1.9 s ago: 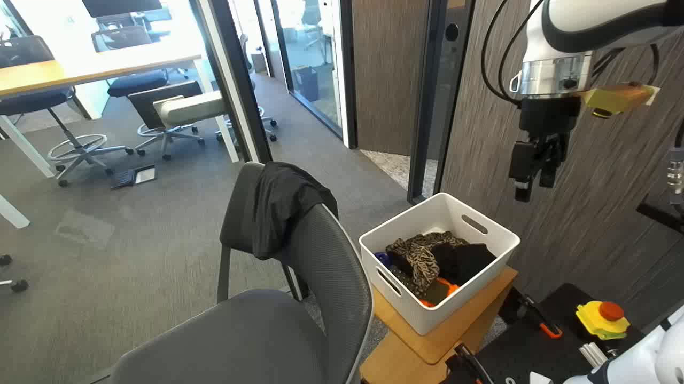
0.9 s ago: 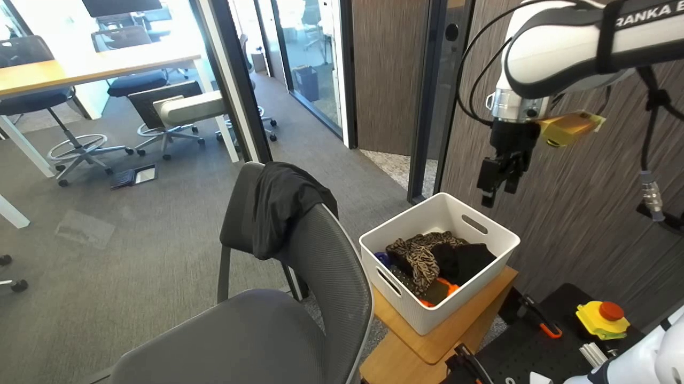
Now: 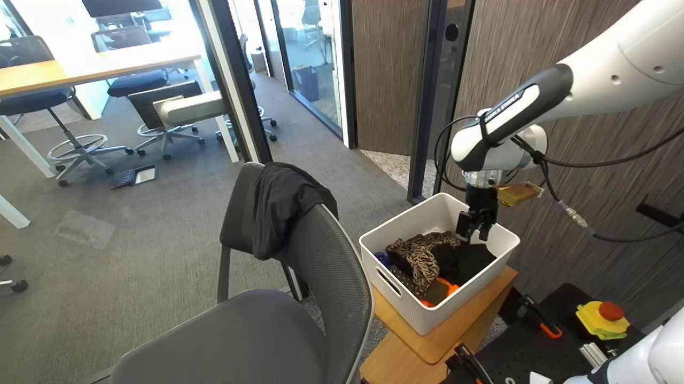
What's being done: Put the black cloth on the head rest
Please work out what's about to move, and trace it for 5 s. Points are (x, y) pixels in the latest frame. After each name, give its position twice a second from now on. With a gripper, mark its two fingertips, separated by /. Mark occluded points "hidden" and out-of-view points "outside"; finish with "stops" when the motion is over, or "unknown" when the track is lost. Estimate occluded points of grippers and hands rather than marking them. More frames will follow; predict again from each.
black cloth: (463, 262) (463, 262) (463, 262) (463, 262) (463, 262) (463, 262) (461, 255) (450, 234) (427, 214) (395, 214) (363, 214)
gripper: (482, 240)/(465, 249) (474, 236)/(461, 245) (474, 236)/(466, 247) (471, 250)/(465, 261) (470, 255)/(467, 261) (471, 258)/(470, 258) (467, 247)/(466, 247) (457, 214)/(457, 214) (434, 169)/(434, 170) (397, 145)/(397, 146) (352, 170)/(352, 171)

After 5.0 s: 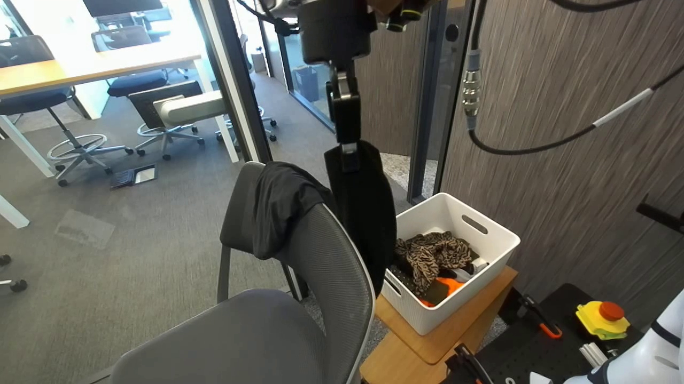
black cloth: (363, 214) (348, 223) (339, 237) (342, 257) (350, 273) (350, 272) (346, 262) stops
gripper: (352, 170)/(352, 171) (317, 216)/(318, 218) (295, 247)/(296, 249) (281, 263)/(282, 265) (287, 247)/(288, 248) (300, 265)/(301, 266) (305, 271)/(308, 275) (299, 258)/(307, 270) (290, 235)/(303, 248) (308, 135)/(325, 146) (392, 50)/(402, 52)

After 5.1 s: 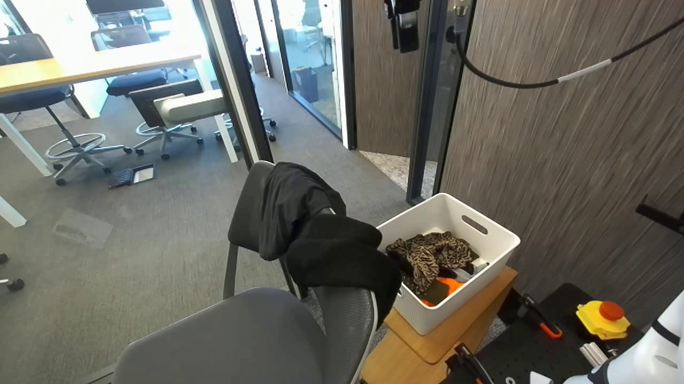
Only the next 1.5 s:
gripper: (402, 49)/(410, 52) (469, 77)/(464, 84) (489, 126)/(479, 137) (530, 189)/(519, 205)

